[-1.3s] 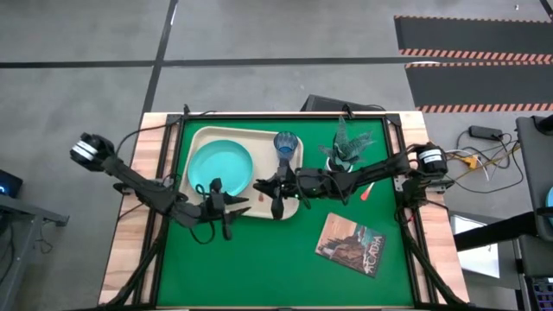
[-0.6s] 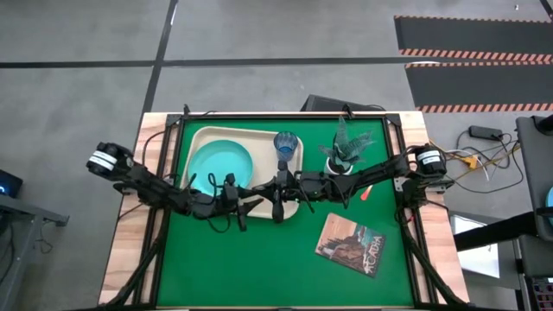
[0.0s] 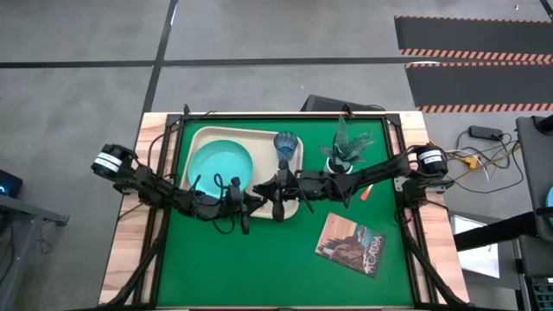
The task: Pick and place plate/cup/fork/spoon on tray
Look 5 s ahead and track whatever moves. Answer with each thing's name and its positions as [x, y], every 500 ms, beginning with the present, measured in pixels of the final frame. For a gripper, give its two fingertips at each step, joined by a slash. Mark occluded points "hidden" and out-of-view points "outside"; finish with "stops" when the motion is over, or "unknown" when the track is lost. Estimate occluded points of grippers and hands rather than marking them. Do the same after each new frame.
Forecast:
spoon with orange handle: [262, 190] [263, 187] [265, 184] [267, 181] [274, 180] [285, 191] [280, 192] [275, 185] [275, 187] [275, 192] [273, 199]
robot's left gripper: [267, 199]/[267, 200] [265, 198]/[265, 198] [266, 194]/[266, 194] [271, 194]/[271, 194] [274, 193]/[274, 193] [288, 201]/[288, 201] [281, 202]/[281, 202] [278, 194]/[278, 194] [275, 195]/[275, 195] [273, 195]/[275, 195] [268, 204]/[269, 204]
robot's right gripper: [253, 189]/[253, 187] [266, 186]/[268, 177] [297, 199]/[297, 190] [313, 201]/[313, 192] [321, 198]/[321, 189] stops

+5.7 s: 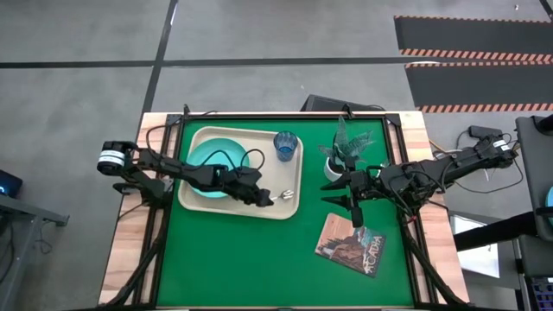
spoon with orange handle: [273, 199] [274, 198] [274, 198] [274, 198] [274, 198] [275, 199] [275, 199] [272, 196] [267, 186] [262, 179] [263, 179]
robot's left gripper: [268, 202]/[273, 203] [260, 204]/[266, 205] [270, 193]/[273, 196] [274, 199]/[275, 204] [275, 193]/[275, 196] [276, 194]/[277, 198] [277, 195]/[278, 201] [278, 197]/[279, 201] [277, 193]/[277, 193] [265, 176]/[265, 176] [265, 179]/[266, 179]

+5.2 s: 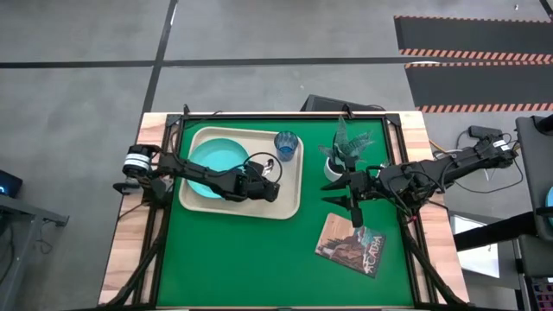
robot's left gripper: [264, 179]/[265, 179] [262, 178]/[263, 178] [259, 179]/[260, 180] [260, 179]/[261, 179] [261, 178]/[261, 179] [260, 178]/[263, 179] [262, 181]/[267, 184] [267, 183]/[271, 188] [263, 188]/[263, 196] [250, 185]/[250, 193] [242, 179]/[242, 187]
robot's right gripper: [321, 199]/[320, 190] [321, 199]/[320, 190] [321, 199]/[320, 190] [321, 199]/[320, 191] [321, 199]/[320, 191] [321, 199]/[320, 191] [321, 199]/[320, 191] [321, 200]/[320, 192] [314, 204]/[316, 199] [357, 189]/[360, 188] [364, 189]/[366, 189]

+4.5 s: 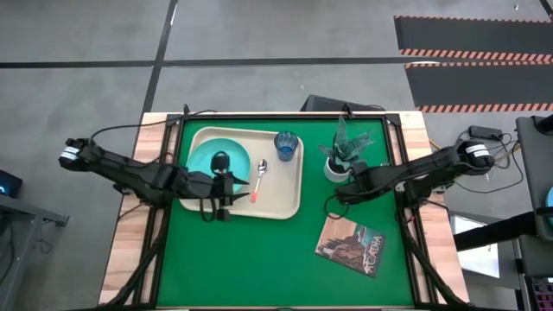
fork with orange handle: [374, 181] [374, 181] [374, 181] [374, 181] [374, 181] [371, 183] [370, 186] [369, 189] [363, 196] [347, 204] [309, 204]
robot's right gripper: [357, 189]/[360, 188] [364, 189]/[366, 189] [369, 184]/[371, 184] [367, 183]/[375, 184] [365, 184]/[373, 185] [366, 185]/[369, 185] [369, 189]/[369, 189] [369, 193]/[369, 193] [362, 198]/[362, 198] [354, 217]/[355, 217] [312, 214]/[312, 214]

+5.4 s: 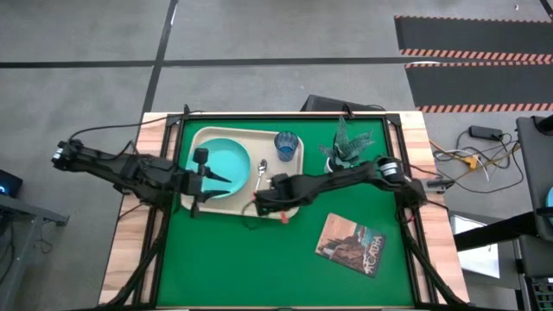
fork with orange handle: [276, 200] [274, 182] stops
robot's left gripper: [232, 183]/[231, 191] [221, 180]/[220, 189] [216, 176]/[215, 185] [217, 177]/[216, 185] [217, 176]/[216, 185] [220, 176]/[219, 184] [225, 183]/[224, 191] [221, 191]/[219, 199] [225, 183]/[224, 191] [248, 195]/[248, 200] [252, 204]/[252, 204]
robot's right gripper: [279, 204]/[280, 203] [272, 185]/[272, 185] [273, 179]/[273, 179] [274, 182]/[274, 182] [269, 182]/[274, 182] [265, 186]/[269, 182] [268, 196]/[269, 193] [286, 196]/[286, 194] [305, 193]/[306, 190] [315, 193]/[315, 190] [319, 196]/[319, 193]

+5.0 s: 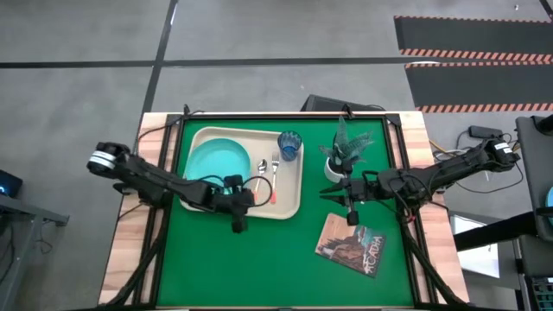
robot's left gripper: [252, 204]/[252, 204] [253, 202]/[253, 202] [251, 200]/[251, 200] [251, 200]/[251, 200] [250, 200]/[250, 200] [251, 201]/[251, 201] [256, 201]/[256, 201] [258, 202]/[258, 202] [245, 198]/[245, 198] [225, 183]/[225, 183] [218, 179]/[218, 179]
robot's right gripper: [319, 196]/[319, 193] [319, 197]/[319, 194] [319, 196]/[318, 194] [319, 196]/[318, 194] [319, 196]/[318, 194] [319, 196]/[318, 194] [319, 196]/[318, 194] [319, 197]/[319, 195] [328, 198]/[328, 195] [335, 174]/[335, 172] [343, 173]/[343, 171]

